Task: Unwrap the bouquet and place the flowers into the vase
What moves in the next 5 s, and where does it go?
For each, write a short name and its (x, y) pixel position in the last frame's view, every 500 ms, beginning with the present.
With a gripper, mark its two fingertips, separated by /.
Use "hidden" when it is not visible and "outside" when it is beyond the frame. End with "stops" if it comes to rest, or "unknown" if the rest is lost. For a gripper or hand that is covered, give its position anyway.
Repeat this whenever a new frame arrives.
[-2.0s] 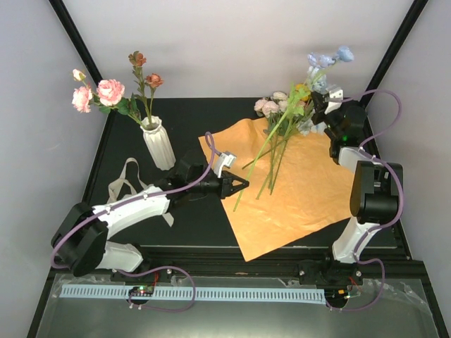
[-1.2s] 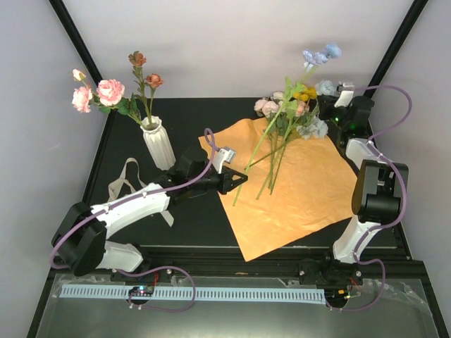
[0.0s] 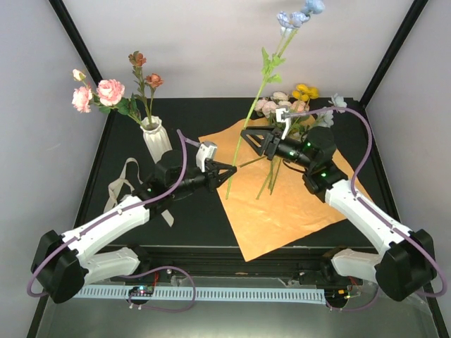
blue poppy flower stem: (266, 86) (266, 90) (265, 90) (263, 87) (262, 87) (252, 89) (243, 101) (218, 109) (192, 86) (165, 68) (137, 52)
robot's left gripper: (235, 168)/(235, 169) (236, 172)/(236, 172) (235, 172)/(236, 172) (233, 170)/(233, 171) (232, 172)/(234, 173) (226, 169)/(234, 180) (223, 151)/(229, 164) (230, 157)/(230, 158) (206, 136)/(207, 137) (149, 83)/(151, 83) (132, 75)/(133, 75)
robot's right gripper: (242, 132)/(247, 129) (236, 134)/(238, 132) (237, 135)/(239, 134) (241, 135)/(246, 133) (237, 139)/(238, 139) (238, 152)/(238, 152) (236, 178)/(236, 177) (229, 189)/(229, 188) (233, 187)/(237, 171) (241, 184)/(253, 161) (245, 171)/(264, 157)

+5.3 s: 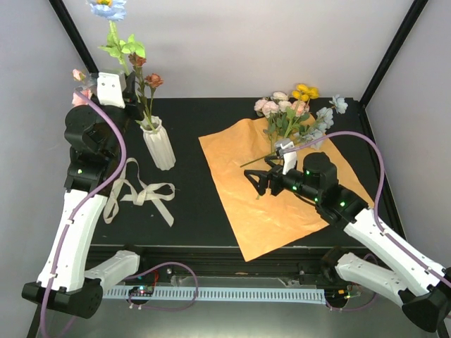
blue poppy flower stem: (118, 41) (110, 39) (127, 56) (133, 76) (140, 86) (148, 88) stops
robot's left gripper: (129, 74)/(131, 74) (123, 67)/(124, 67) (135, 85)/(136, 85) (140, 109)/(143, 109) (140, 114)/(150, 114) (151, 122)/(168, 124) (183, 143)/(197, 151) (194, 164)/(210, 178) stops
robot's right gripper: (245, 172)/(265, 159) (244, 170)/(265, 158) (245, 170)/(266, 158) (251, 167)/(274, 159) (253, 166)/(277, 160) (253, 159)/(275, 158) (280, 148)/(288, 156) (289, 136)/(294, 145) (290, 135)/(294, 145) (289, 138)/(292, 145) (291, 140)/(291, 141)

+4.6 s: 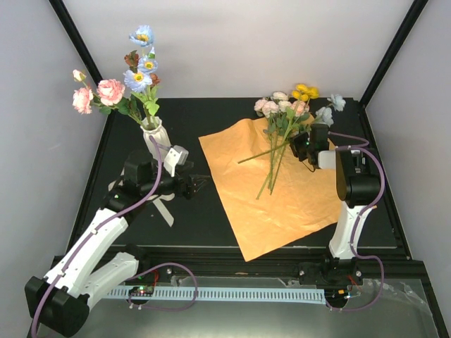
pale blue rose stem: (300, 131) (302, 131) (295, 116) (279, 110) (247, 120) (223, 134) (214, 137) (210, 138) (179, 127) (128, 99) (105, 78)
robot's left gripper: (193, 164)/(209, 179) (192, 164)/(208, 178) (186, 161)/(205, 173) (194, 156)/(207, 165) (203, 152)/(211, 160) (214, 156)/(216, 163) (217, 159)/(217, 161) (216, 161)/(216, 161) (195, 151)/(195, 151) (148, 125)/(148, 125) (118, 99)/(119, 99)
robot's right gripper: (290, 139)/(291, 144) (292, 138)/(292, 138) (296, 126)/(296, 127) (265, 126)/(265, 126) (238, 149)/(238, 148) (223, 164)/(223, 164) (216, 168)/(216, 167) (216, 174)/(218, 163) (223, 171)/(235, 151) (231, 166)/(247, 147) (236, 168)/(253, 147)

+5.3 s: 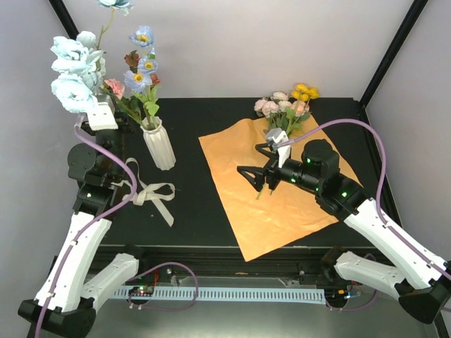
blue poppy flower stem: (147, 89) (147, 89) (148, 89) (150, 96) (148, 79) (150, 76) stops
pale blue rose stem: (97, 66) (114, 77) (127, 91) (134, 100) (140, 104) (147, 107) stops
robot's left gripper: (108, 88)/(108, 88) (124, 99)/(124, 99) (133, 111)/(133, 111) (140, 121)/(143, 121) (137, 132)/(157, 131) (142, 142)/(168, 143) (187, 158)/(205, 168) (197, 168)/(213, 179) stops
robot's right gripper: (238, 168)/(255, 147) (239, 169)/(257, 147) (240, 169)/(259, 148) (241, 166)/(261, 147) (244, 159)/(267, 145) (244, 158)/(268, 149) (266, 151)/(285, 150) (273, 159)/(279, 160) (271, 165)/(276, 166) (271, 169)/(274, 169) (273, 165)/(273, 165)

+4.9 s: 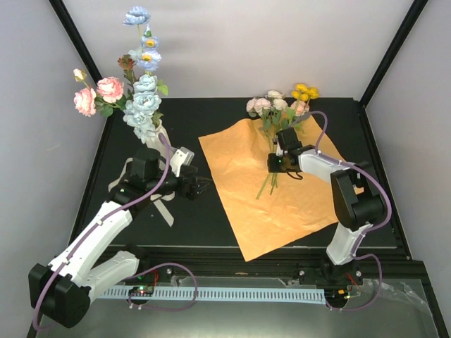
pale pink peony stem: (266, 132) (265, 128) (262, 111) (259, 95) (247, 82) (201, 94) (163, 119) (159, 122) (143, 122) (119, 107) (100, 95)
robot's left gripper: (197, 170)/(213, 182) (197, 170)/(212, 182) (196, 169)/(212, 182) (196, 163)/(212, 174) (199, 152)/(208, 165) (198, 148)/(201, 162) (198, 152)/(197, 161) (197, 157)/(197, 158) (177, 146)/(177, 147) (137, 125)/(138, 125) (108, 108)/(109, 108)
robot's right gripper: (272, 165)/(273, 165) (273, 166)/(274, 166) (274, 166)/(274, 166) (271, 158)/(272, 158) (261, 157)/(261, 157) (232, 180)/(232, 179) (217, 192)/(217, 192) (217, 196)/(217, 187) (230, 192)/(242, 164) (239, 193)/(253, 165) (244, 196)/(258, 167)

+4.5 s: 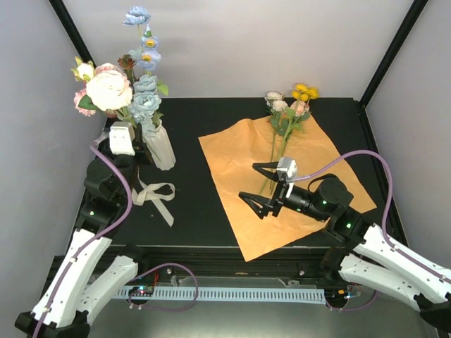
blue poppy flower stem: (150, 76) (150, 76) (150, 76) (150, 76) (150, 76) (150, 76) (149, 75) (148, 72) (145, 68) stops
pale blue rose stem: (147, 107) (147, 107) (147, 106) (148, 105) (148, 105) (148, 105) (148, 104) (147, 102) stops
pale pink peony stem: (118, 106) (99, 95) (86, 86) (91, 86) (104, 88) (107, 94) (96, 102) (83, 112) (68, 124) (67, 121) (65, 118)
robot's left gripper: (137, 124)/(138, 124) (107, 109)/(108, 109) (106, 101)/(107, 101) (122, 98)/(123, 98) (126, 100)/(127, 100) (129, 112)/(137, 112) (130, 126)/(142, 124) (116, 117)/(132, 114) (108, 106)/(120, 104) (104, 111)/(125, 106) (89, 127)/(105, 114)
robot's right gripper: (240, 194)/(253, 166) (244, 196)/(258, 167) (247, 195)/(260, 166) (249, 195)/(262, 165) (247, 193)/(261, 163) (246, 192)/(259, 164) (237, 187)/(252, 165) (237, 186)/(252, 165) (237, 185)/(253, 164) (238, 185)/(254, 163) (245, 189)/(262, 163)

